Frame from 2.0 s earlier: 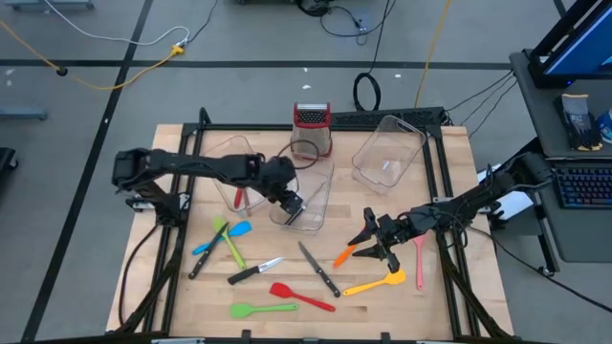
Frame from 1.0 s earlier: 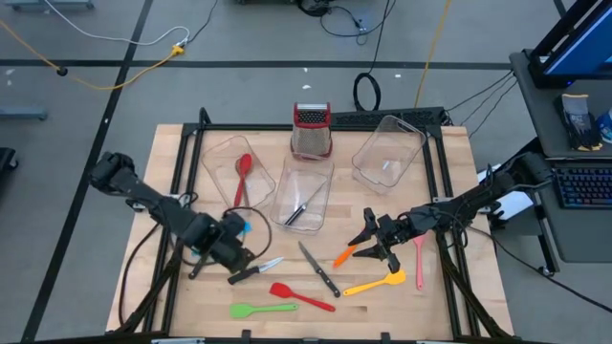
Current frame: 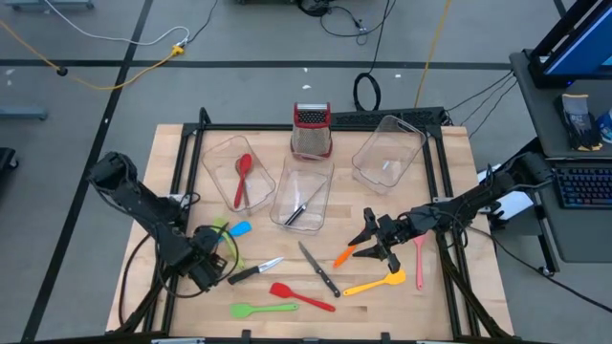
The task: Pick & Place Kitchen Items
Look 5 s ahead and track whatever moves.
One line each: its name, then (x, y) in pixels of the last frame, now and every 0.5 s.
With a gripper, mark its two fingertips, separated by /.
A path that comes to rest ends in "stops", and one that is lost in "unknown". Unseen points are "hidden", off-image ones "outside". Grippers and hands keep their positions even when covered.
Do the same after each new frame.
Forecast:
black-handled steak knife: (208, 251) (208, 251) (208, 251) (210, 253) (222, 254) (267, 255) (300, 251) (308, 250) (306, 255) (310, 263) (305, 271)
robot's left gripper: (193, 249)/(207, 258) (193, 254)/(207, 261) (198, 257)/(204, 261) (202, 260)/(204, 261) (218, 261)/(220, 263) (266, 260)/(267, 263) (305, 256)/(305, 259) (308, 257)/(306, 261) (307, 261)/(305, 264) (311, 268)/(308, 271) (306, 276)/(303, 279)
robot's right gripper: (352, 255)/(348, 246) (352, 255)/(348, 246) (352, 254)/(348, 246) (352, 254)/(348, 246) (352, 254)/(348, 245) (353, 253)/(349, 244) (351, 262)/(346, 253) (324, 268)/(316, 248) (318, 275)/(306, 253) (315, 274)/(303, 252) (321, 282)/(306, 261)

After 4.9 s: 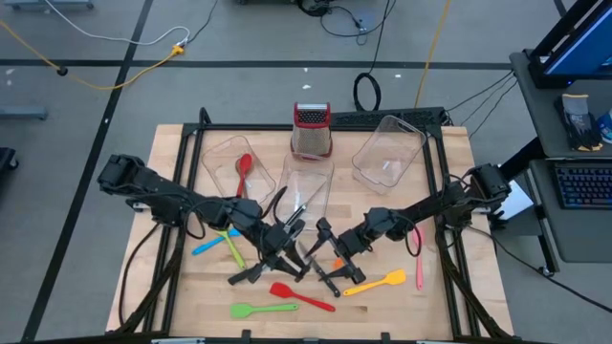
black-handled steak knife: (306, 269) (299, 279) (286, 297) (295, 290) (304, 284) (315, 270) (322, 266) stops
robot's left gripper: (307, 274)/(304, 277) (300, 284)/(297, 287) (289, 303)/(285, 305) (289, 308)/(286, 310) (307, 291)/(304, 294) (321, 270)/(319, 274) (327, 271)/(325, 274) (327, 271)/(326, 275) (328, 267)/(327, 271) (329, 266)/(328, 269) (329, 259)/(327, 271)
robot's right gripper: (319, 280)/(305, 259) (325, 290)/(309, 272) (317, 285)/(301, 266) (316, 293)/(300, 277) (316, 292)/(306, 273) (316, 280)/(315, 258) (314, 275)/(316, 252) (312, 282)/(312, 258) (310, 280)/(311, 257) (310, 267)/(310, 263) (311, 266)/(311, 262)

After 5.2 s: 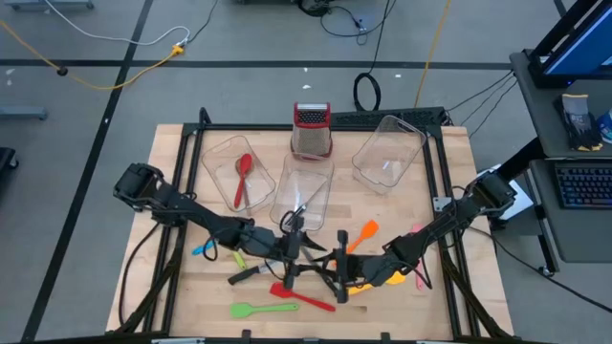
black-handled steak knife: (323, 265) (314, 232) (311, 206) (318, 192) (316, 187) (303, 198) (306, 195) (307, 195) (305, 198) stops
robot's left gripper: (326, 251)/(324, 267) (297, 223)/(298, 241) (276, 213)/(278, 229) (276, 217)/(277, 233) (276, 217)/(277, 233) (276, 217)/(277, 233) (276, 219)/(277, 235) (277, 221)/(277, 237) (276, 225)/(275, 242) stops
robot's right gripper: (311, 266)/(312, 262) (307, 250)/(308, 246) (306, 224)/(308, 222) (313, 216)/(315, 217) (312, 217)/(314, 218) (298, 230)/(300, 231) (304, 225)/(307, 225) (305, 223)/(308, 223) (303, 222)/(307, 223) (303, 221)/(307, 222) (304, 229)/(308, 230)

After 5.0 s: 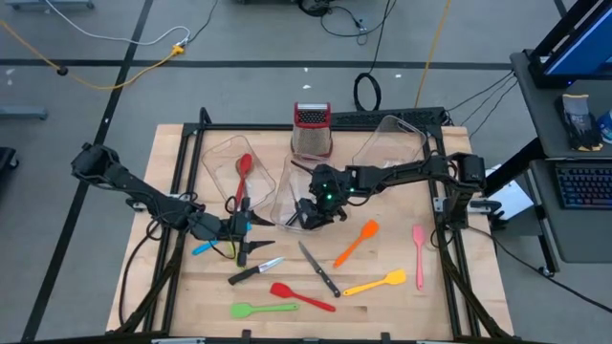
robot's left gripper: (276, 226)/(275, 242) (276, 227)/(275, 243) (274, 239)/(271, 254) (274, 248)/(274, 263) (273, 258)/(275, 272) (258, 259)/(262, 272) (252, 267)/(256, 279) (254, 263)/(257, 277) (249, 263)/(254, 282) (250, 261)/(253, 276) (252, 265)/(253, 269)
robot's right gripper: (304, 229)/(308, 230) (310, 235)/(310, 235) (328, 256)/(328, 256) (347, 258)/(347, 258) (371, 230)/(371, 230) (371, 237)/(371, 237) stops

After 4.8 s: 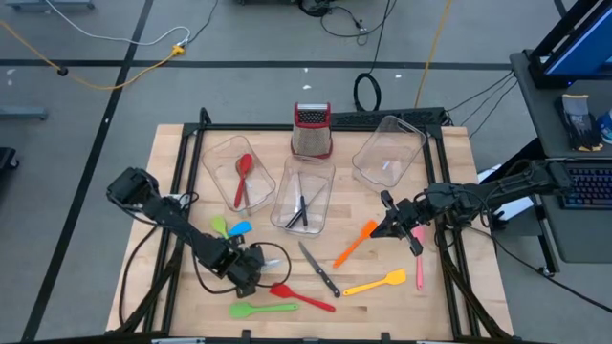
black-handled paring knife: (254, 267) (262, 261) (289, 265) (301, 250) (313, 244) (322, 241) (323, 238) (277, 250) hidden (244, 254) (244, 254)
robot's left gripper: (252, 264)/(253, 267) (262, 259)/(263, 263) (290, 263)/(289, 267) (304, 250)/(302, 254) (320, 241)/(319, 245) (323, 237)/(321, 241) (325, 237)/(325, 238) (319, 243)/(318, 243) (292, 257)/(292, 258) (264, 264)/(264, 265) (255, 256)/(254, 266)
robot's right gripper: (370, 236)/(370, 236) (370, 235)/(370, 235) (353, 240)/(353, 239) (343, 246)/(343, 245) (320, 254)/(316, 240) (314, 250)/(311, 229) (305, 245)/(304, 227) (307, 238)/(307, 237) (308, 243)/(308, 241) (309, 247)/(308, 245) (308, 248)/(308, 245)

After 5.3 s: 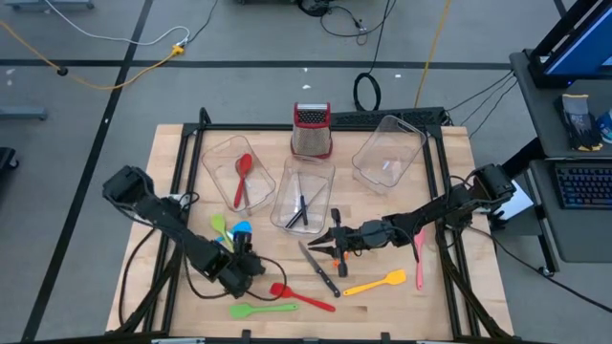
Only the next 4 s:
black-handled paring knife: (244, 254) (244, 252) hidden hidden hidden (271, 217) (279, 204) (297, 204) (312, 202)
robot's left gripper: (254, 253)/(251, 269) (258, 250)/(251, 267) (259, 254)/(254, 264) (262, 258)/(259, 262) (268, 261)/(265, 265) (280, 233)/(277, 237) (296, 213)/(293, 216) (296, 225)/(295, 226) (299, 217)/(299, 217)
robot's right gripper: (308, 248)/(308, 245) (308, 248)/(308, 245) (308, 248)/(308, 245) (308, 248)/(308, 245) (308, 248)/(308, 245) (313, 250)/(313, 246) (313, 240)/(313, 236) (312, 235)/(311, 222) (312, 232)/(312, 219)

